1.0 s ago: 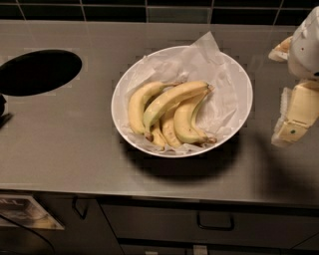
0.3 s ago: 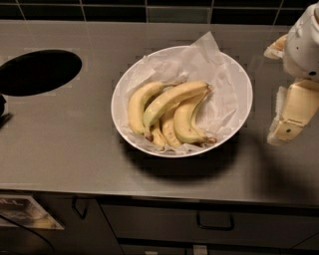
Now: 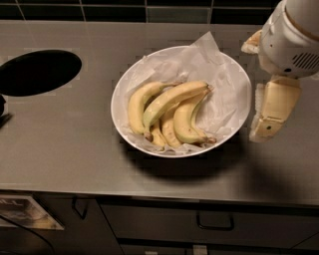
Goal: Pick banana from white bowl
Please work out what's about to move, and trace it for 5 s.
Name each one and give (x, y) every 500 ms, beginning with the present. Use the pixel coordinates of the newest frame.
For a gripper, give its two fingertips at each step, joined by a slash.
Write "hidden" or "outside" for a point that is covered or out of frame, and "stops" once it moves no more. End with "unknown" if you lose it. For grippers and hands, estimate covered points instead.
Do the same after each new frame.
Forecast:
robot gripper: (243, 50)/(255, 140) (210, 47)/(231, 137) (190, 47)/(215, 132) (182, 53)/(206, 128) (171, 65)/(192, 121) (170, 69)/(189, 118) (174, 72)/(190, 116) (177, 74)/(191, 116) (174, 76)/(188, 117) (173, 81)/(185, 114) (173, 84)/(184, 112)

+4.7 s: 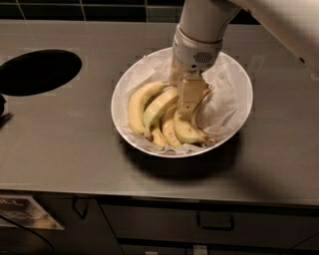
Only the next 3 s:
yellow-green banana: (170, 101) (170, 101) (170, 101) (170, 102) (170, 102) (175, 99) (186, 92)
robot gripper: (172, 83)/(184, 114) (173, 85)/(183, 112) (173, 86)/(183, 110) (175, 88)/(182, 105) (175, 89)/(182, 105) (182, 82)/(191, 100) (195, 66)/(207, 88)

